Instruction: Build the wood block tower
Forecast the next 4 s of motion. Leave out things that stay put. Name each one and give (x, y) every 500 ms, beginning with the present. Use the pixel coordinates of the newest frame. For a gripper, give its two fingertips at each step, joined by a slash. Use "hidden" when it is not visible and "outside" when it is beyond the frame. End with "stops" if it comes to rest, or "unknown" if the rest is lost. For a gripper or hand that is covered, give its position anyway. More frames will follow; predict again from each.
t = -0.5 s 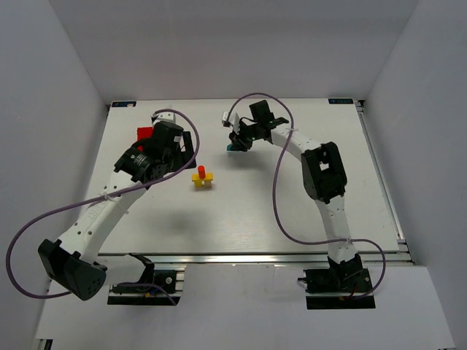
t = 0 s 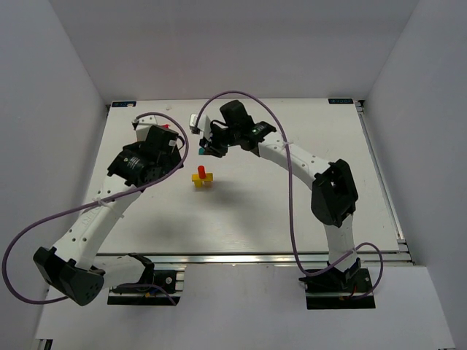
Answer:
teal wood block: (206, 152) (204, 157) (202, 162) (201, 166) stops
robot's right gripper: (204, 152)/(205, 145) (200, 162)/(201, 155) (200, 164)/(200, 157) (199, 168)/(200, 161) stops

